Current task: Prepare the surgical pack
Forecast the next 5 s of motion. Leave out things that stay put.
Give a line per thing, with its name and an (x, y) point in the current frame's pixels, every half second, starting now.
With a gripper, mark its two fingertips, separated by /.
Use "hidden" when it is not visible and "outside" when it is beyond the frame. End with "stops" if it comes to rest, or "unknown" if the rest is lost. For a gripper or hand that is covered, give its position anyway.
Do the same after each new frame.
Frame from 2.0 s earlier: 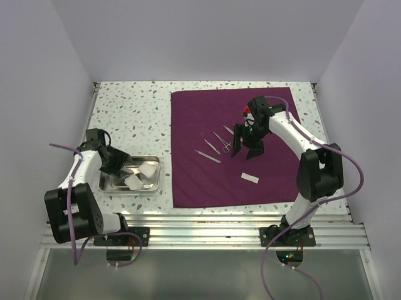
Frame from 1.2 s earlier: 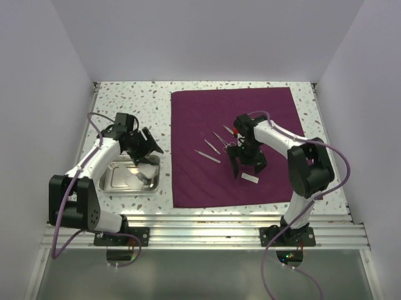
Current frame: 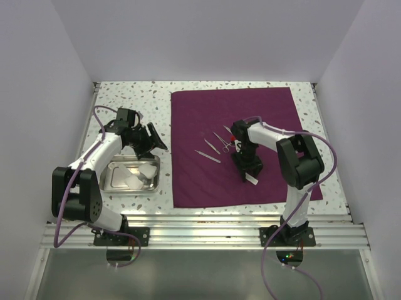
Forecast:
flat white packet: (251, 179) (249, 178) (247, 178) (239, 172) (229, 163) (223, 158) (227, 165) stops
robot's left gripper: (155, 156)/(166, 148) (155, 156)/(167, 148) (157, 156)/(169, 148) (180, 158)/(191, 152) (208, 160)/(220, 159) (216, 156)/(225, 156) (221, 159)/(221, 159) (193, 160)/(197, 160) (184, 162)/(189, 161) stops
robot's right gripper: (245, 180)/(254, 177) (246, 179)/(251, 177) (244, 177)/(247, 176) (236, 170)/(240, 170) (224, 156)/(227, 157) (221, 151)/(224, 152) (221, 151)/(224, 153) (217, 162)/(229, 162) (221, 164)/(231, 161) (222, 165)/(230, 163) (225, 164)/(229, 163)

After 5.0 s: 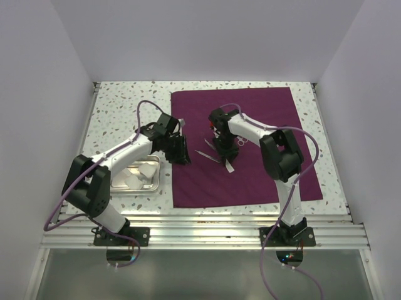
flat white packet: (229, 166) (228, 165) (228, 165) (228, 165) (227, 160) (221, 152) (214, 148) (195, 151) (148, 164) (134, 178) (135, 179)
robot's left gripper: (185, 163)/(190, 163) (188, 163)/(194, 162) (189, 163)/(195, 162) (189, 164)/(195, 163) (192, 163)/(198, 162) (208, 160)/(214, 158) (215, 157)/(219, 155) (209, 156)/(209, 156) (149, 161)/(149, 161) (133, 178)/(136, 175) (130, 174)/(139, 165)
robot's right gripper: (225, 164)/(229, 163) (224, 162)/(228, 161) (222, 163)/(230, 161) (226, 164)/(230, 163) (227, 163)/(228, 162) (218, 147)/(220, 147) (212, 146)/(214, 146) (209, 140)/(224, 145) (215, 136)/(234, 140) (218, 139)/(237, 141) (214, 141)/(223, 140)

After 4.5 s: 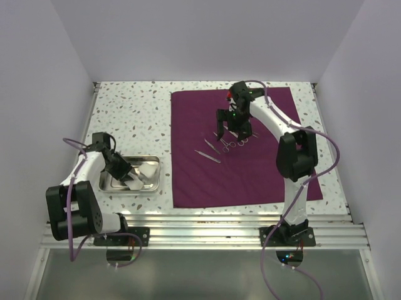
short steel scalpel handle: (212, 146) (212, 146) (212, 146) (208, 145) (200, 143) (192, 146) (177, 149) (161, 155) (140, 172) (138, 175) (138, 177)
robot's left gripper: (133, 178)/(136, 174) (131, 173)/(140, 165) (142, 161)/(152, 155) (154, 157)/(165, 152) (175, 148)/(185, 145) (186, 148)/(195, 145) (192, 149)/(192, 149) (157, 153)/(157, 153) (137, 172)/(137, 172) (138, 181)/(140, 175) (136, 178)/(142, 164)
robot's right gripper: (219, 140)/(237, 141) (212, 142)/(220, 141) (206, 147)/(214, 145) (210, 145)/(212, 144) (200, 138)/(200, 138) (191, 141)/(192, 142) (188, 143)/(189, 144) (185, 132)/(204, 134) (216, 142)/(234, 139) (220, 142)/(229, 139) (220, 135)/(226, 133)

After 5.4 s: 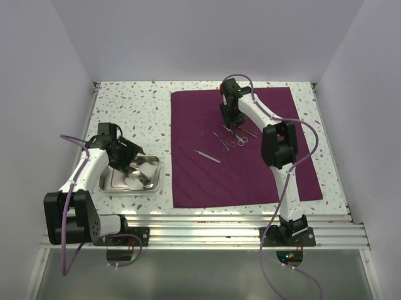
steel scissors: (237, 136) (237, 136) (234, 137) (235, 133) (215, 137) (207, 138) (171, 137) (151, 161) (144, 171) (144, 173) (145, 176)
robot's left gripper: (136, 169)/(144, 155) (142, 160)/(150, 147) (149, 153)/(159, 142) (178, 141)/(191, 133) (201, 134)/(212, 130) (208, 135)/(211, 134) (172, 132)/(172, 132) (140, 164)/(140, 164) (139, 174)/(142, 167) (138, 165)/(145, 153) (144, 161)/(151, 149)
robot's right gripper: (229, 128)/(236, 126) (227, 132)/(233, 130) (229, 130)/(230, 130) (232, 123)/(233, 122) (212, 124)/(214, 124) (205, 127)/(207, 127) (201, 117)/(219, 119) (232, 120)/(251, 118) (235, 121)/(246, 119) (235, 125)/(243, 123) (236, 125)/(242, 124)

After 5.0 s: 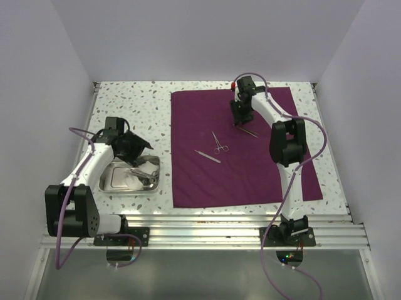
steel tweezers: (246, 131) (244, 132) (240, 131) (219, 130) (192, 136) (188, 135) (181, 139) (157, 149) (142, 174) stops
robot's left gripper: (145, 161)/(152, 149) (148, 159)/(154, 147) (164, 148)/(173, 138) (181, 134)/(190, 128) (192, 135)/(197, 131) (186, 138)/(192, 134) (189, 139)/(190, 138) (155, 153)/(155, 152) (139, 177)/(140, 176) (137, 183)/(142, 174) (136, 175)/(142, 165)
robot's right gripper: (236, 125)/(242, 124) (237, 129)/(241, 128) (240, 124)/(240, 124) (217, 120)/(217, 120) (185, 128)/(185, 128) (187, 128)/(187, 128) (180, 129)/(180, 129) (183, 118)/(199, 121) (205, 148)/(214, 146) (199, 158)/(205, 155) (201, 156)/(207, 153)

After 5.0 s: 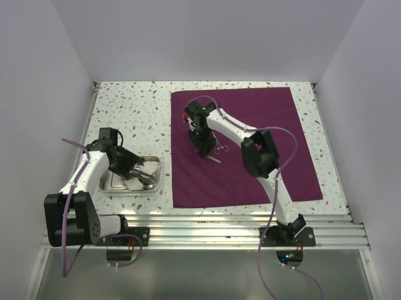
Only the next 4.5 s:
long steel scalpel handle: (208, 156) (208, 156) (208, 157) (207, 157) (208, 157) (208, 157) (208, 157) (208, 157) (206, 154) (199, 149)
robot's left gripper: (136, 175)/(142, 165) (138, 173)/(144, 163) (139, 164)/(145, 155) (148, 156)/(156, 147) (160, 154)/(169, 146) (161, 154)/(169, 146) (161, 154)/(170, 146) (161, 154)/(170, 146) (161, 155)/(170, 147) (177, 159)/(185, 153)
robot's right gripper: (202, 156)/(207, 153) (203, 156)/(208, 154) (206, 155)/(207, 154) (207, 153)/(207, 153) (209, 156)/(209, 156) (210, 162)/(216, 160) (207, 164)/(213, 162) (210, 164)/(213, 163) (209, 160)/(210, 160) (200, 156)/(201, 156)

